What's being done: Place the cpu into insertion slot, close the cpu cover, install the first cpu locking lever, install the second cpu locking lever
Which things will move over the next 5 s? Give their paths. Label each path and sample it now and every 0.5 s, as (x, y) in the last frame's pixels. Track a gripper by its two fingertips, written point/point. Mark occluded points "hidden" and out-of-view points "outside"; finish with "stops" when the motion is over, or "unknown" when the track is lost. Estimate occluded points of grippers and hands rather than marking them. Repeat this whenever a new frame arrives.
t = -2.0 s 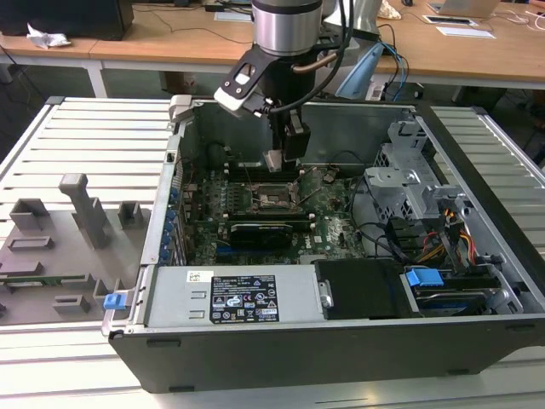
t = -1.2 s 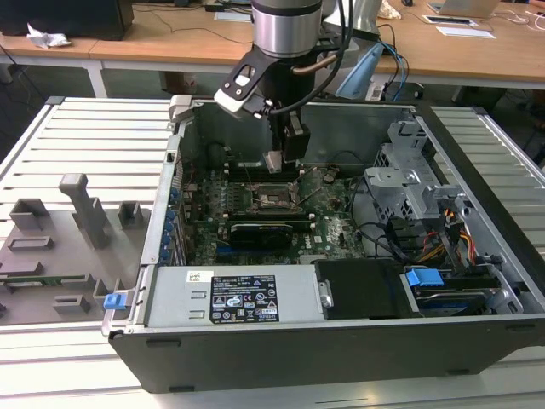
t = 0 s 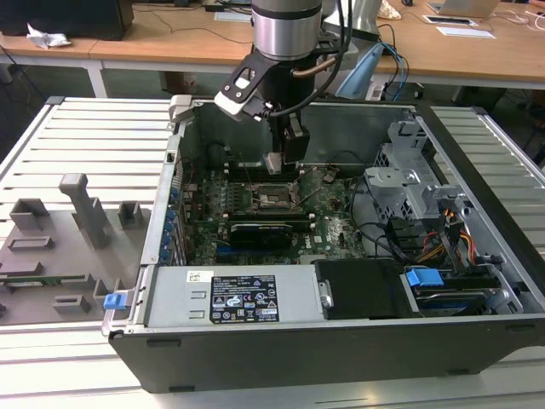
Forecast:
silver square CPU: (278, 163) (278, 164) (278, 166) (278, 169) (277, 172) (276, 175) (275, 178) (274, 181) (273, 184) (272, 187) (272, 189)
gripper: (287, 175)/(280, 156) (286, 177)/(281, 159) (286, 179)/(281, 160) (285, 182)/(280, 163) (284, 185)/(280, 167) (281, 189)/(278, 170) (281, 190)/(277, 172) (279, 193)/(276, 175) (277, 195)/(275, 178) (276, 199)/(274, 181) (276, 201)/(274, 183)

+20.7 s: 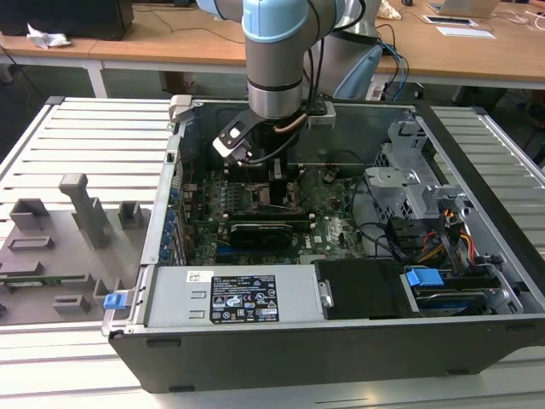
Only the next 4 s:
gripper: (277, 207)/(275, 187) (277, 203)/(275, 189) (276, 198)/(276, 193) (276, 194)/(276, 194) (276, 193)/(276, 193) (276, 192)/(276, 192) (276, 188)/(276, 188) stops

